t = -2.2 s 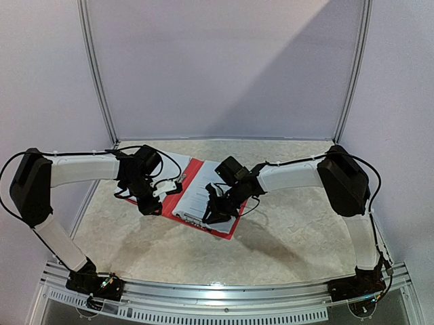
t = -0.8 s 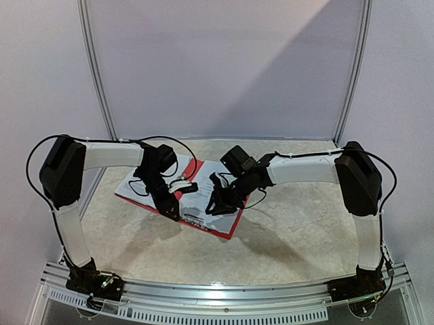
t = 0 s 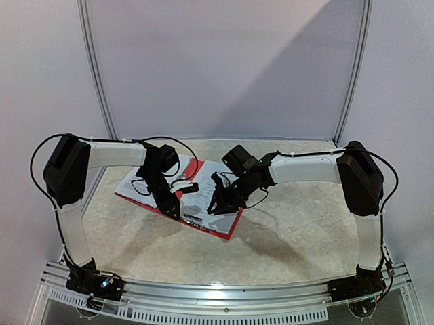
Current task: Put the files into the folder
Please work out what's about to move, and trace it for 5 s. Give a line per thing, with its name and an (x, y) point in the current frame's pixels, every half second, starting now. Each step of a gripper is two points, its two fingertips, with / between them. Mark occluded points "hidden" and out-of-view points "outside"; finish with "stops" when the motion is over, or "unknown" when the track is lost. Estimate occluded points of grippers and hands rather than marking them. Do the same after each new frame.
robot's left gripper: (175, 214)/(178, 219) (175, 212)/(178, 218) (175, 210)/(179, 215) (177, 211)/(180, 216) (177, 214)/(179, 218) (179, 215)/(181, 219) (185, 221)/(187, 225) (192, 221)/(193, 225) (166, 196)/(168, 200) (162, 206)/(165, 211) (163, 206)/(166, 211)
robot's right gripper: (209, 212)/(214, 213) (209, 212)/(215, 213) (209, 212)/(215, 213) (209, 211)/(215, 212) (210, 212)/(215, 213) (211, 211)/(216, 212) (212, 210)/(218, 211) (215, 209)/(221, 210) (196, 216)/(204, 218) (193, 222)/(199, 224) (194, 216)/(197, 218)

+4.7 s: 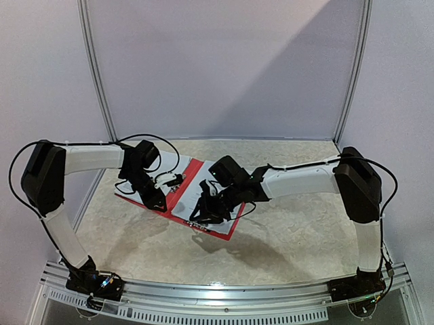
robot's right gripper: (191, 219)/(198, 221) (195, 218)/(197, 219) (199, 220)/(200, 220) (203, 224)/(204, 224) (206, 227)/(206, 227) (207, 228)/(207, 228) (208, 227)/(208, 227) (210, 228)/(210, 228) (210, 229)/(210, 229) (209, 227)/(209, 227) (210, 225)/(211, 225)

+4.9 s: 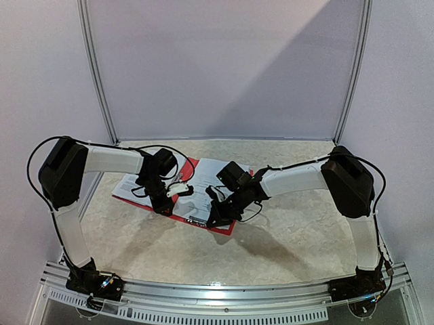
red folder: (184, 190) (184, 190) (184, 190) (184, 190) (184, 190) (184, 190) (184, 190) (184, 190) (184, 190) (188, 197) (194, 208)
paper stack with printed list: (211, 192) (211, 192) (211, 192) (211, 192) (211, 192) (211, 192) (211, 192) (211, 192) (211, 192) (204, 204) (193, 224)
paper stack with printed paragraphs: (151, 178) (151, 178) (151, 178) (151, 178) (151, 178) (151, 178) (151, 178) (151, 178) (151, 178) (169, 179) (198, 182)
robot's left gripper: (168, 210)/(170, 216) (168, 210)/(170, 216) (168, 210)/(170, 216) (168, 210)/(170, 216) (168, 210)/(170, 216) (168, 210)/(170, 216) (168, 213)/(170, 220) (142, 205)/(143, 217) (104, 199)/(109, 209) (111, 185)/(116, 196) (160, 168)/(161, 179)
robot's right gripper: (210, 225)/(211, 225) (211, 226)/(211, 226) (210, 226)/(211, 226) (210, 226)/(211, 226) (210, 228)/(212, 228) (210, 227)/(213, 227) (222, 212)/(229, 211) (257, 154)/(266, 156) (239, 156)/(245, 162) (241, 179)/(246, 182) (239, 238)/(245, 239)

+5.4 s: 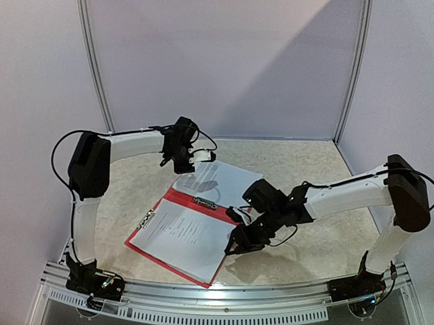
red folder: (199, 217) (199, 217) (199, 217) (212, 214) (227, 211) (227, 211) (227, 211) (227, 211) (226, 210) (224, 208) (221, 194)
paper stack with printed list: (185, 239) (185, 239) (185, 239) (190, 230) (196, 221) (196, 221) (196, 221) (195, 218) (195, 220) (194, 220) (193, 196)
paper stack with printed paragraphs: (219, 183) (219, 183) (219, 183) (242, 190) (267, 197) (267, 197) (267, 197) (268, 200) (266, 197) (264, 194) (262, 190)
robot's left gripper: (187, 159)/(188, 171) (133, 193)/(133, 207) (123, 241)/(122, 255) (132, 217)/(132, 230) (151, 174)/(153, 188) (141, 182)/(147, 196) (141, 192)/(148, 206) (141, 193)/(148, 207) (141, 194)/(148, 207) (141, 192)/(148, 206) (133, 173)/(146, 179)
robot's right gripper: (227, 252)/(236, 251) (224, 189)/(234, 185) (207, 204)/(215, 198) (216, 217)/(224, 212) (234, 236)/(244, 232) (227, 194)/(233, 192) (232, 205)/(237, 202) (233, 205)/(235, 204) (232, 206)/(234, 204) (231, 203)/(233, 202) (232, 184)/(234, 184)

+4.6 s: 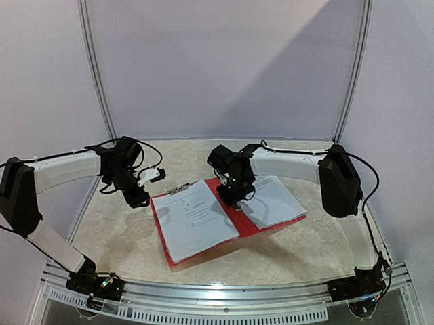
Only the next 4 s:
red folder: (224, 208) (221, 192) (223, 191) (225, 193) (227, 196) (234, 193) (244, 192) (246, 196) (245, 199)
paper stack with printed list: (193, 219) (193, 192) (193, 187) (194, 190) (196, 197) (206, 191) (235, 189) (249, 193) (248, 198)
paper stack with printed paragraphs: (264, 194) (262, 189) (261, 192) (262, 195) (264, 196) (264, 196) (257, 199) hidden hidden
robot's left gripper: (140, 191)/(147, 204) (135, 174)/(148, 176) (156, 197)/(162, 183) (165, 189)/(172, 178) (166, 184)/(177, 181) (171, 177)/(183, 179) (229, 150)/(239, 161) (234, 167)/(241, 184) (102, 146)/(119, 154)
robot's right gripper: (231, 201)/(232, 200) (233, 183)/(234, 183) (231, 185)/(232, 185) (228, 191)/(229, 191) (222, 197)/(228, 198) (297, 176)/(299, 177) (287, 195)/(288, 195) (291, 201)/(293, 201) (327, 159)/(352, 163)

